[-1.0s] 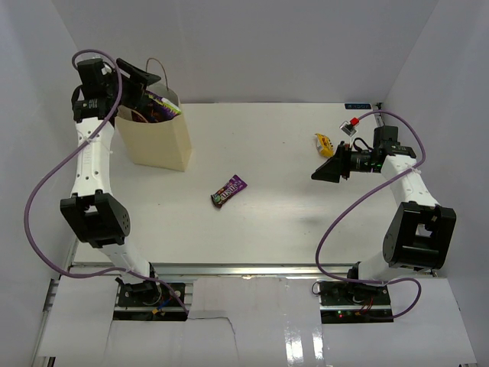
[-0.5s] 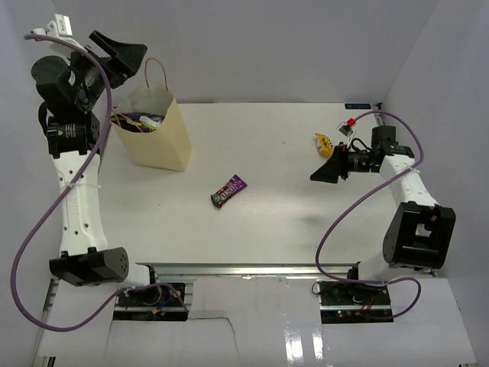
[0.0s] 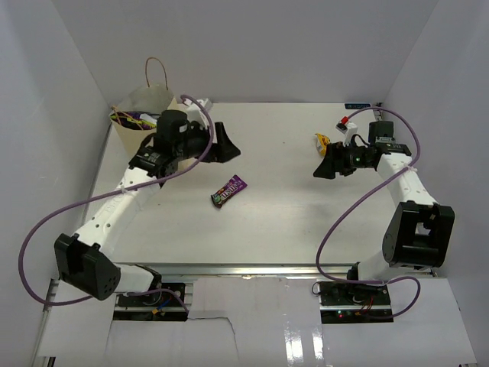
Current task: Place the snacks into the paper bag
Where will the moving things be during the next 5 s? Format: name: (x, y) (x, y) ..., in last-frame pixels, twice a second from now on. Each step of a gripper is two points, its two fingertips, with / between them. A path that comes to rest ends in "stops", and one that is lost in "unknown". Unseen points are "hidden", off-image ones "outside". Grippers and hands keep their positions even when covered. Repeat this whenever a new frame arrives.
purple candy packet: (228, 191) (228, 191) (228, 188) (217, 164) (170, 107) (159, 108) hidden (158, 113) stops
yellow candy packet: (324, 145) (324, 145) (324, 145) (324, 145) (324, 145) (324, 145) (324, 145) (323, 147) (305, 162) (285, 179) (277, 185)
robot's left gripper: (219, 148)/(238, 150) (219, 183)/(238, 188) (226, 188)/(231, 190) (225, 158)/(226, 158) (159, 80)/(160, 80) (148, 101)/(160, 87) (154, 99)/(173, 89) (185, 138)/(198, 134) (245, 176)/(259, 169) (267, 176)/(277, 170) (270, 175)/(271, 174)
robot's right gripper: (314, 174)/(328, 169) (313, 182)/(324, 174) (312, 185)/(322, 176) (311, 183)/(321, 175) (310, 181)/(319, 173) (311, 177)/(322, 171) (328, 143)/(348, 143) (322, 147)/(327, 147) (298, 161)/(299, 160) (273, 185)/(273, 184) (273, 184)/(273, 183)

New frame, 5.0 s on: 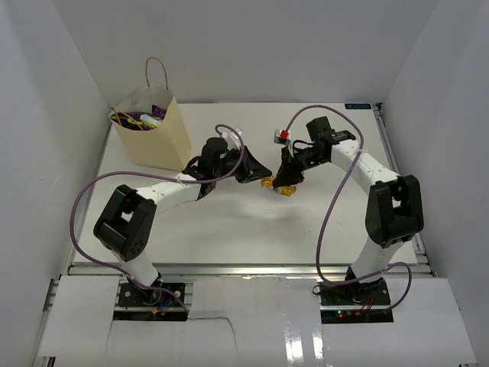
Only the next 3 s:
yellow candy packet: (278, 186) (261, 178) (219, 130) (173, 86) (154, 100) (150, 108) (155, 109)
robot's left gripper: (270, 175)/(271, 174) (262, 171)/(262, 171) (213, 122)/(213, 122) (160, 73)/(160, 73) (148, 87)/(148, 87) (137, 91)/(157, 78) (163, 139)/(183, 144)
robot's right gripper: (273, 184)/(273, 183) (273, 185)/(274, 175) (274, 183)/(276, 169) (279, 185)/(282, 169) (283, 184)/(288, 168) (288, 179)/(296, 164) (316, 150)/(338, 138)

